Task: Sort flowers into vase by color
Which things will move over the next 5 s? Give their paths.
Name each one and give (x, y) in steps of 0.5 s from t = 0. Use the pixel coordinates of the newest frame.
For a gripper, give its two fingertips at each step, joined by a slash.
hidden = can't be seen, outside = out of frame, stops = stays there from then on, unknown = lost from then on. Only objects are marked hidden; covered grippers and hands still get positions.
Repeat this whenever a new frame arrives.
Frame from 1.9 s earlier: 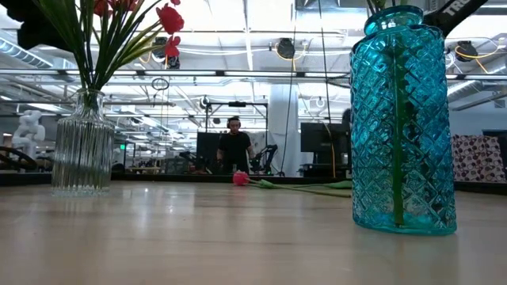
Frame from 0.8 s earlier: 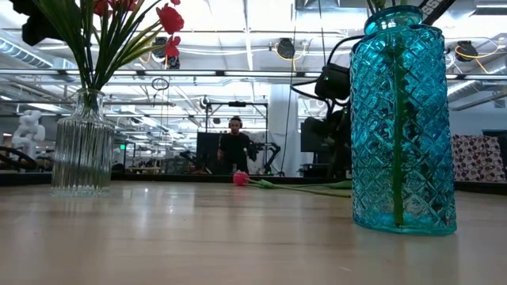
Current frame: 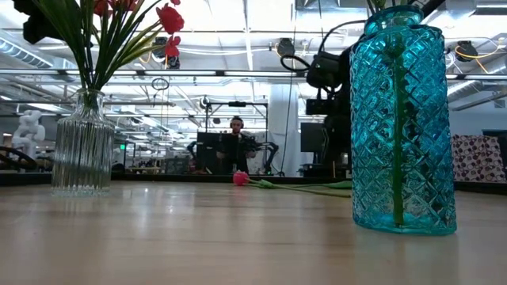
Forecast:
pink tulip: (292, 186) (292, 186) (293, 187) (300, 188) stops
yellow tulip: (342, 185) (342, 185) (346, 186) hidden (444, 182) (444, 186) (440, 194) (434, 202) (434, 202) (434, 202) (426, 197)
robot's left gripper: (94, 46)/(97, 34) (94, 45)/(98, 32) (94, 45)/(98, 33) (90, 48)/(92, 36) (89, 48)/(90, 37) (87, 50)/(88, 39) (87, 50)/(88, 39) (84, 52)/(85, 40) (76, 57)/(75, 47) stops
robot's right gripper: (321, 169)/(321, 167) (339, 194)/(332, 189) (353, 203)/(352, 203) (419, 170)/(419, 170) (402, 163)/(402, 163) (418, 170)/(412, 169) (431, 171)/(406, 166) (450, 168)/(446, 162) (457, 165)/(475, 161) (405, 180)/(428, 181) (409, 226)/(423, 226)

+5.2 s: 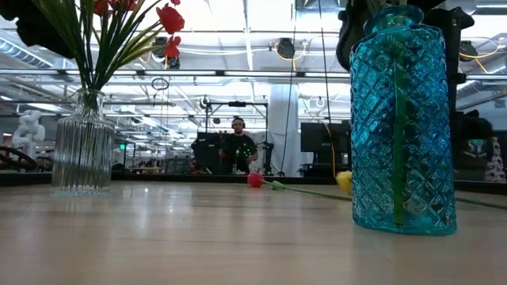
yellow tulip: (420, 194) (423, 118) (426, 42) hidden hidden hidden (388, 2) (391, 8) (408, 40) (424, 67) (416, 91)
blue glass vase: (402, 125) (402, 125) (402, 125) (402, 125) (402, 125) (402, 125) (402, 125) (402, 125) (410, 123) (420, 120) (413, 120)
robot's right gripper: (416, 215)/(418, 214) (465, 191)/(465, 191) (434, 73)/(434, 73) outside outside outside outside outside outside outside outside

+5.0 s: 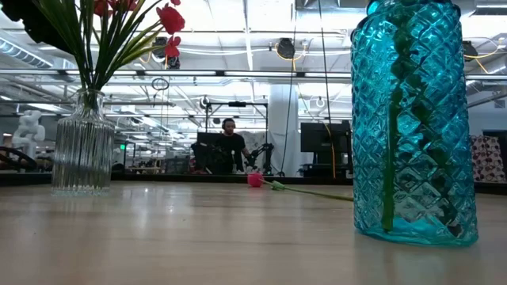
robot's left gripper: (81, 54)/(76, 47) (81, 54)/(76, 47) (81, 54)/(76, 47) (81, 54)/(76, 47) (79, 55)/(75, 48) (51, 34)/(50, 31) outside outside outside outside outside
robot's right gripper: outside outside outside outside (500, 53)/(501, 53) (473, 75)/(473, 75) (448, 77)/(448, 77) (480, 96)/(480, 96) (479, 170)/(479, 170) (471, 171)/(471, 171) (461, 166)/(461, 166)

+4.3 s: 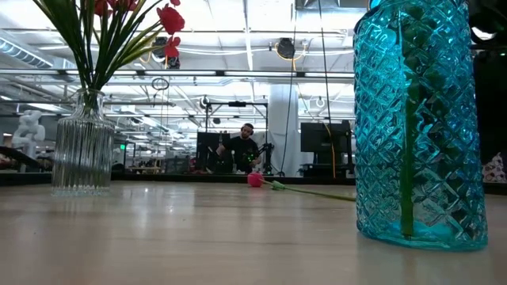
white flower bunch: hidden hidden hidden (23, 244) (36, 234) (36, 234) (34, 235) (29, 239) (30, 229) (38, 197) (86, 178)
robot's left gripper: outside outside outside outside outside outside/(28, 173) outside outside outside outside outside
robot's right gripper: (473, 175)/(473, 175) (461, 166)/(461, 166) (460, 166)/(461, 166) (461, 166)/(461, 166) (461, 166)/(461, 166) (460, 166)/(460, 166) (459, 166)/(459, 166) (456, 165)/(456, 165) stops

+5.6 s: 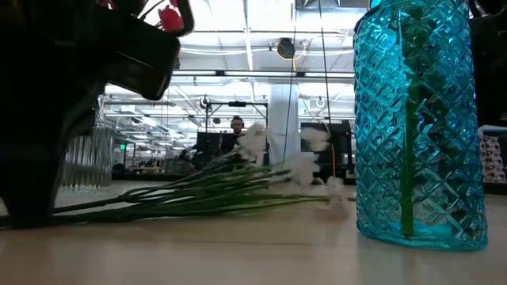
white flower bunch: (202, 186) (218, 184) (198, 95) (178, 6) hidden hidden hidden hidden hidden hidden hidden
robot's left gripper: (39, 233)/(38, 233) (26, 234)/(23, 234) (101, 156)/(101, 156) (117, 6)/(117, 6) outside outside outside outside outside outside outside
robot's right gripper: (443, 152)/(443, 152) (461, 152)/(461, 152) (479, 167)/(479, 167) (479, 168)/(479, 168) (468, 160)/(468, 160) (493, 142)/(493, 142) outside outside outside outside outside

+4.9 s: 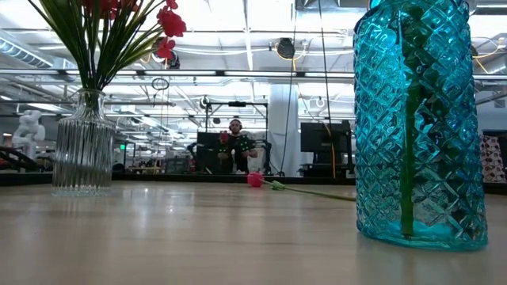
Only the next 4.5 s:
white flower bunch: hidden hidden hidden hidden hidden hidden hidden (412, 12) (415, 31) (418, 55)

